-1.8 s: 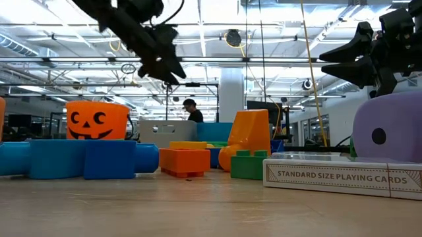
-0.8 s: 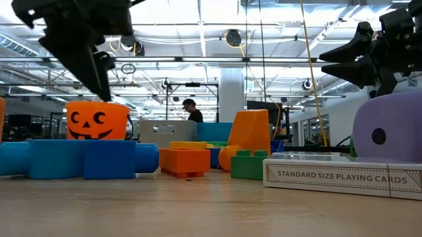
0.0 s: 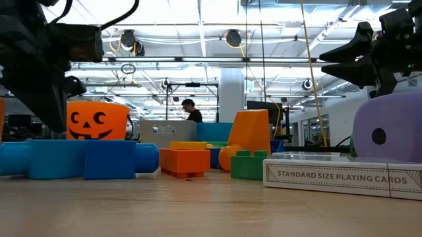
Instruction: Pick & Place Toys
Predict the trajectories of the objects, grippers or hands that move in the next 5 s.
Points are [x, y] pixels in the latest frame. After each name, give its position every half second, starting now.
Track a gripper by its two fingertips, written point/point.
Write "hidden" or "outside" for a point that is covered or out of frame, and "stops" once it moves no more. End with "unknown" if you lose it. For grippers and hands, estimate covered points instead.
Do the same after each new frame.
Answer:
blue building block: hidden hidden hidden hidden hidden hidden hidden hidden [60, 138] [44, 139] [29, 139]
robot's left gripper: [63, 132]/[62, 132] [60, 138]/[60, 138] [99, 140]/[98, 140] [127, 135]/[128, 135] [147, 116]/[143, 111] [126, 128]/[101, 127] [130, 152]/[105, 161] [132, 155]/[139, 154] [156, 128]/[153, 124] [55, 127]/[53, 131] [59, 110]/[62, 107]

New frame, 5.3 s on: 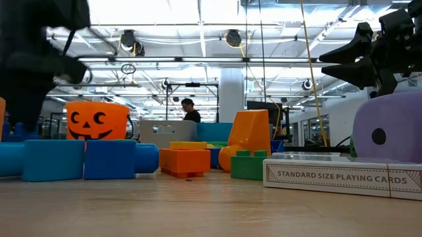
blue building block: [20, 140] [50, 131] [81, 123] [122, 105] [149, 110] [175, 115] hidden hidden hidden hidden hidden
robot's left gripper: [14, 133]/[24, 133] [5, 150]/[7, 152] [45, 144]/[46, 146] [130, 103]/[135, 102] [160, 84]/[167, 82] [178, 110]/[185, 108] [184, 124]/[193, 123] [182, 124]/[195, 123] [178, 97]/[190, 95] [186, 92]/[191, 84] [176, 107]/[177, 97]

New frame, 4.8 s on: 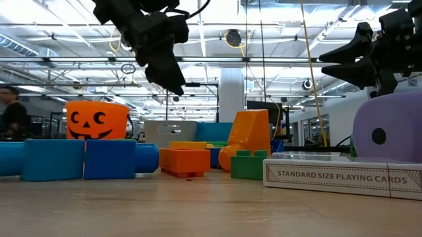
robot's left gripper: [182, 95]/[184, 84] [170, 117]/[173, 107] [175, 148]/[172, 146] [150, 156]/[149, 161] [146, 148]/[146, 147] [177, 149]/[180, 148] [138, 162]/[137, 165] [134, 135]/[138, 132] [108, 156]/[129, 150] [111, 164]/[131, 160] [123, 162]/[136, 161]

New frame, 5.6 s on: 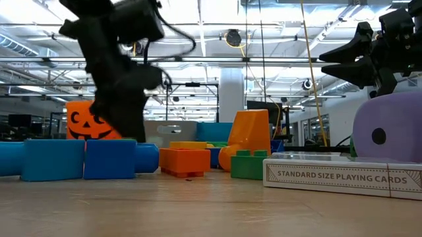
robot's left gripper: [136, 145]/[143, 143] [157, 98]/[165, 97] [163, 126]/[170, 124] [159, 133]/[171, 130] [163, 125]/[183, 119] [181, 79]/[198, 62] [202, 77]/[213, 59] [188, 135]/[193, 132] [171, 152]/[175, 153] [184, 149]/[189, 139] [171, 156]/[168, 148]

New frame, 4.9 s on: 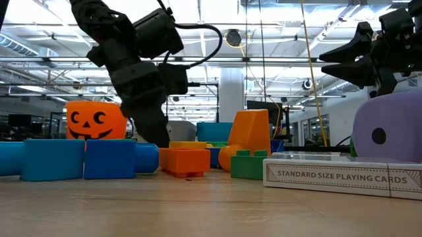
small yellow block: hidden hidden hidden hidden hidden hidden hidden [180, 145] [174, 128] [169, 111] [166, 125]
robot's left gripper: [170, 157]/[168, 147] [171, 153]/[169, 152] [197, 129]/[203, 120] [198, 127]/[203, 118] [198, 133]/[190, 136] [201, 153]/[193, 161] [187, 160]/[182, 166] [177, 149]/[175, 152] [167, 72]/[172, 71] [171, 114]/[178, 113] [168, 132]/[176, 130]

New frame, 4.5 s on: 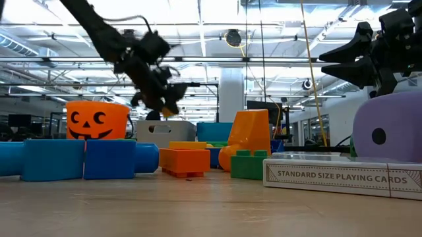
small yellow block: [169, 111] [166, 125] [164, 133] stops
robot's left gripper: [171, 114]/[178, 113] [168, 132]/[176, 130] [165, 134]/[176, 132] [178, 106]/[192, 100] [197, 88]/[206, 74] [204, 112]/[207, 101] [213, 144]/[222, 145] [213, 146]/[220, 146] [217, 148]/[218, 148] [219, 147]/[219, 147] [226, 132]/[226, 132]

